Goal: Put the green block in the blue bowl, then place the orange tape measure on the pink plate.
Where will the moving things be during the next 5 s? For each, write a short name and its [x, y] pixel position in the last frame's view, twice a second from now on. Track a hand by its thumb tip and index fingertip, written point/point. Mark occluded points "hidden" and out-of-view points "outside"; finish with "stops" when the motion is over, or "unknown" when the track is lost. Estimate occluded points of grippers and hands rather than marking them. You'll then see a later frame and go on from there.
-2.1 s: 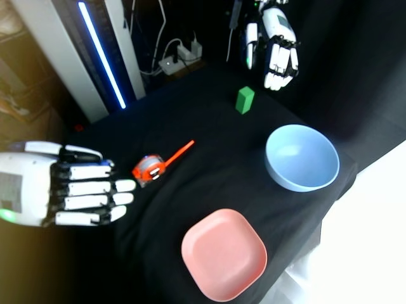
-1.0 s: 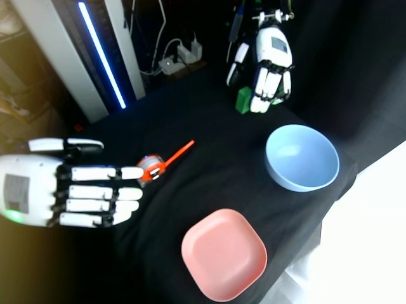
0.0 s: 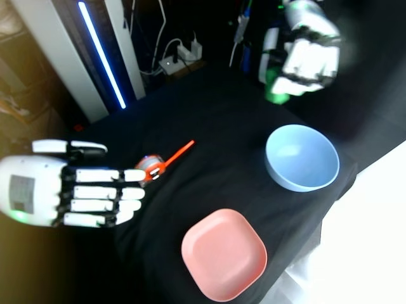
green block: [277, 86] [288, 128] [296, 157] [299, 162] stops
orange tape measure: [152, 168] [152, 168] [152, 168] [152, 168] [152, 168] [149, 169] [145, 171] [140, 169] [135, 165] [135, 165] [132, 177]
left robot hand: [106, 151]/[145, 175] [108, 154]/[147, 177] [109, 155]/[149, 178] [113, 153]/[155, 176] [124, 151]/[168, 169] [133, 152]/[171, 165] [139, 156]/[167, 163] [144, 153]/[167, 159] [147, 147]/[170, 153] [150, 148]/[170, 154] [151, 158]/[170, 165]
right robot hand: [264, 82]/[275, 91] [275, 125]/[292, 138] [275, 142]/[298, 163] [257, 118]/[286, 143] [236, 90]/[270, 108] [228, 78]/[264, 94] [226, 76]/[264, 94] [225, 74]/[264, 95] stops

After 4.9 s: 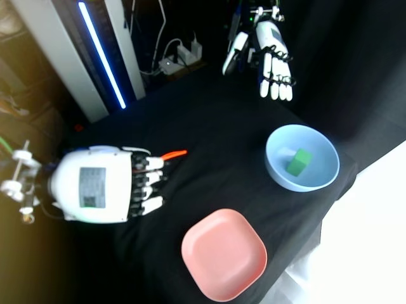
orange tape measure: [131, 174] [136, 190] [136, 190] [136, 190] [136, 190] [136, 190] [136, 190] [150, 199] [167, 209] [184, 220] [206, 250]
left robot hand: [151, 157]/[169, 164] [154, 163]/[173, 168] [144, 158]/[174, 166] [135, 154]/[175, 164] [128, 153]/[174, 165] [126, 165]/[163, 175] [128, 172]/[163, 180] [147, 180]/[180, 188] [171, 188]/[201, 197] [195, 196]/[221, 206] [211, 226]/[244, 244]
right robot hand: [224, 74]/[263, 97] [223, 77]/[261, 99] [223, 76]/[260, 99] [223, 75]/[259, 98] [223, 75]/[258, 97] [223, 75]/[257, 97] [223, 75]/[256, 97] [222, 75]/[256, 98] [222, 76]/[256, 98] stops

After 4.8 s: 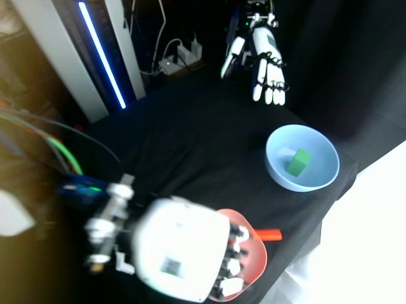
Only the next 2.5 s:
orange tape measure: [206, 244] [206, 260] [227, 260] stops
left robot hand: [216, 223]/[247, 237] [204, 232]/[240, 255] [225, 171]/[315, 209] [167, 138]/[215, 184] [109, 104]/[115, 158] [74, 84]/[55, 143]
right robot hand: [222, 78]/[256, 101] [220, 77]/[253, 102] [221, 77]/[254, 101] [223, 61]/[273, 84] [225, 45]/[292, 68] [226, 36]/[304, 58]

